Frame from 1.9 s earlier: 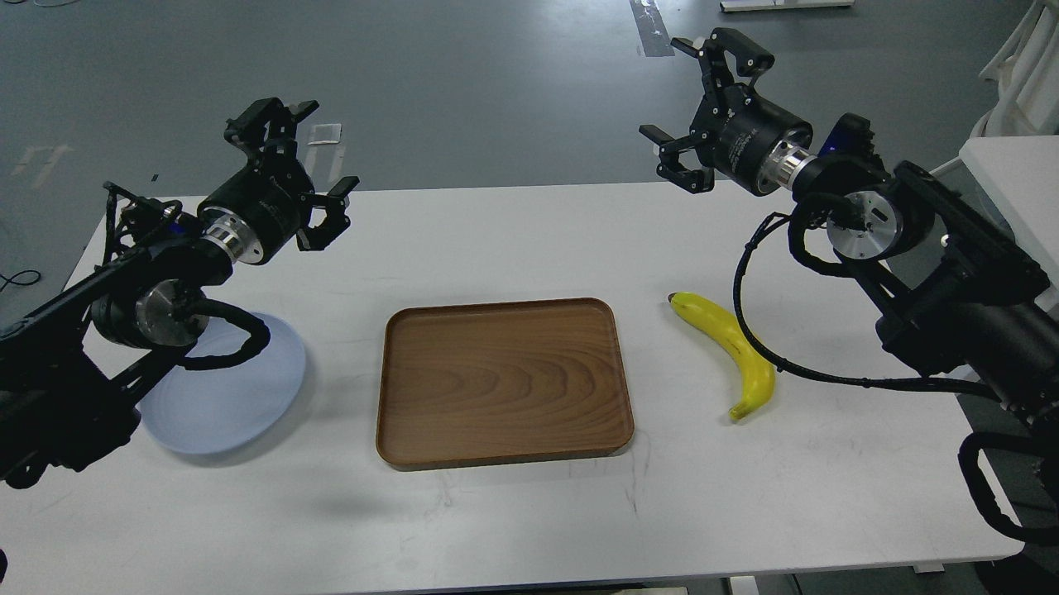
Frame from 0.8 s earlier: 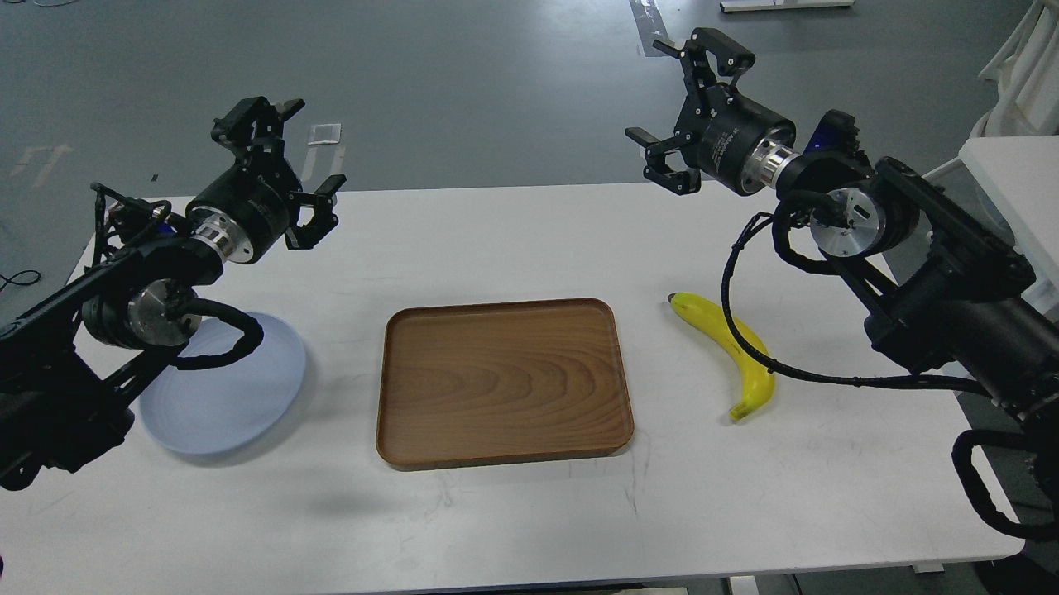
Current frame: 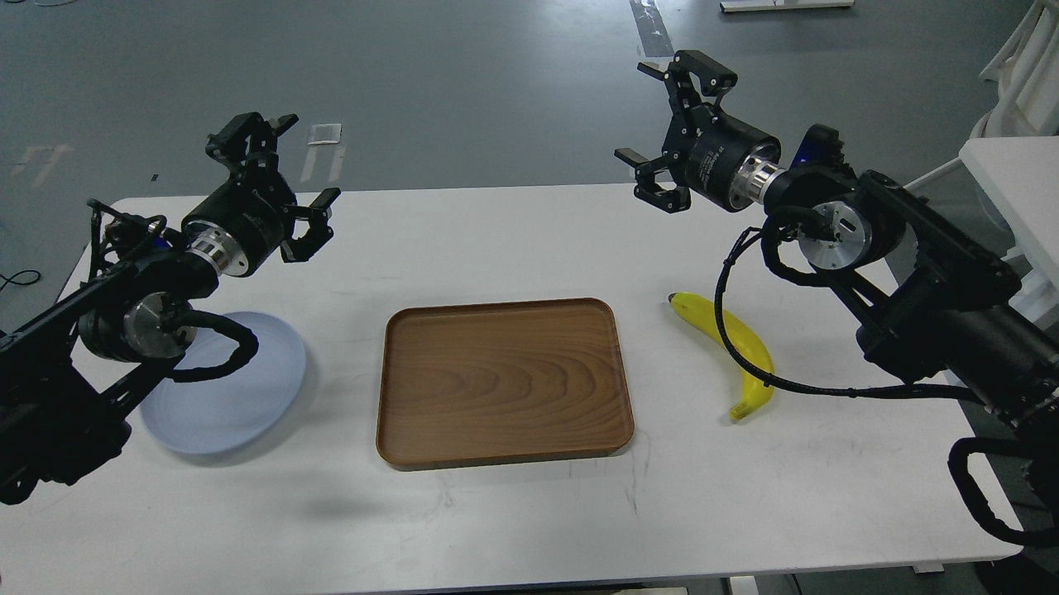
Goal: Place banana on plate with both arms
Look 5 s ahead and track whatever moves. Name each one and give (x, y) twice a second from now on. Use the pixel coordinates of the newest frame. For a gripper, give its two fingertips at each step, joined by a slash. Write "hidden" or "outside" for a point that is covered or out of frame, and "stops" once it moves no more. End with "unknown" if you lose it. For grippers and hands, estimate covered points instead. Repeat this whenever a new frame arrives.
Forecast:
robot's left gripper: (287, 112)/(329, 179) (282, 110)/(325, 176) (278, 96)/(319, 164) (270, 95)/(230, 122) (266, 292)/(212, 279) (218, 329)/(162, 320) (194, 359)/(136, 354) (188, 374)/(141, 371) (165, 378)/(137, 376) (153, 382)/(153, 382) (141, 379)/(141, 379)
robot's right gripper: (644, 67)/(620, 146) (641, 82)/(619, 160) (640, 77)/(617, 156) (636, 43)/(612, 126) outside/(577, 14) outside/(575, 8) outside/(575, 16) outside/(579, 36) outside/(581, 41) outside/(583, 49) outside/(586, 54)

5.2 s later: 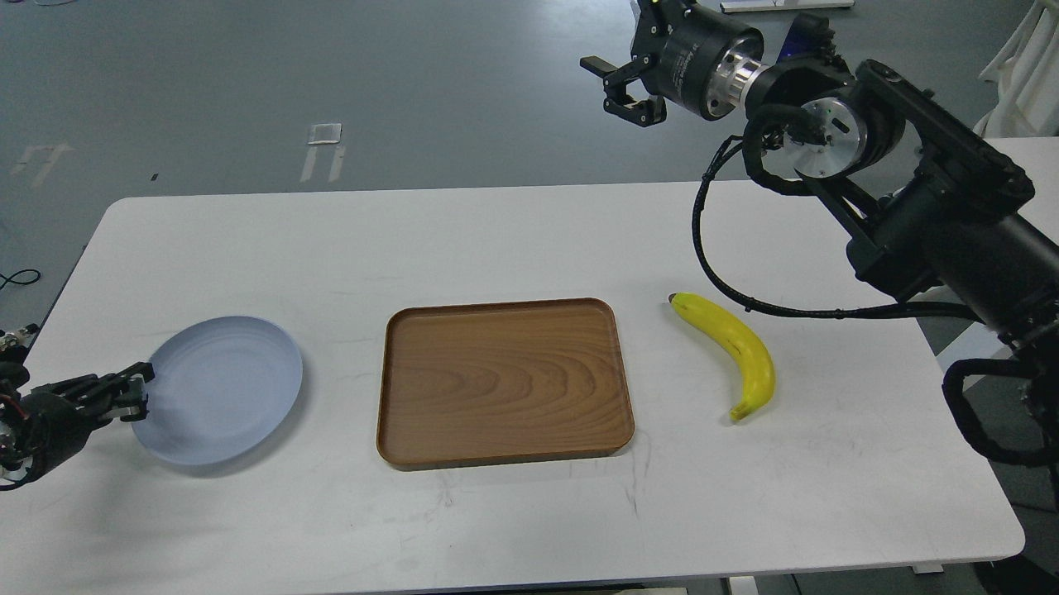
light blue plate: (217, 390) (270, 357) (397, 296) (481, 342) (521, 357) (522, 364) stops
robot's left gripper: (147, 372)/(147, 372) (198, 316)/(198, 316) (330, 253)/(330, 253) (435, 300)/(435, 300) (478, 310)/(478, 310) (485, 327)/(444, 308) (419, 54)/(402, 101) (287, 2)/(330, 76) (278, 29)/(322, 101) (289, 47)/(331, 118) (279, 44)/(322, 115)
robot's right gripper: outside/(586, 54) outside/(585, 52) outside/(580, 53) outside/(585, 53) outside/(586, 53) outside/(591, 55) outside/(600, 76) (652, 51)/(625, 133) (766, 134)/(813, 162) (786, 235)/(846, 232) (773, 296)/(831, 284)

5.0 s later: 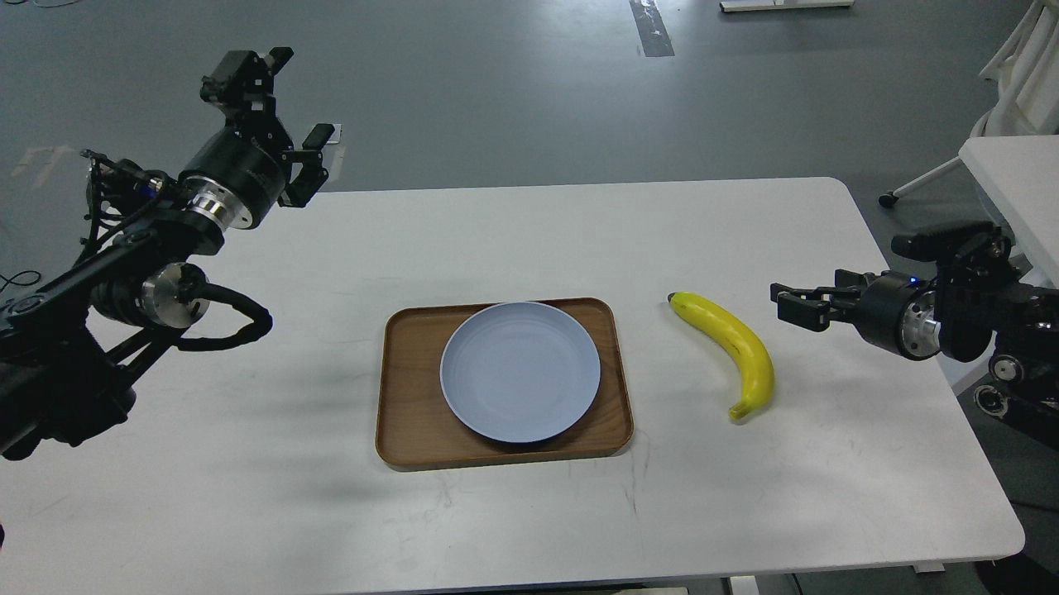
yellow banana: (735, 347) (735, 347) (735, 347) (690, 322) (627, 288) (549, 329) (527, 340) (536, 350) stops
robot's left gripper: (279, 44)/(322, 114) (274, 39)/(318, 109) (253, 22)/(301, 95) (263, 27)/(310, 99) (262, 28)/(309, 100) (252, 25)/(299, 97) (237, 21)/(286, 93) (236, 21)/(285, 93) (243, 26)/(291, 98) (282, 84)/(320, 152) (289, 91)/(330, 159)
robot's right gripper: (772, 298)/(831, 285) (736, 321)/(790, 304) (708, 340)/(754, 325) (721, 360)/(736, 355) (662, 275)/(675, 268) (545, 331)/(556, 322) (514, 358)/(557, 320) (515, 295)/(564, 268) (624, 8)/(622, 88) (634, 47)/(620, 126) (615, 55)/(601, 135)

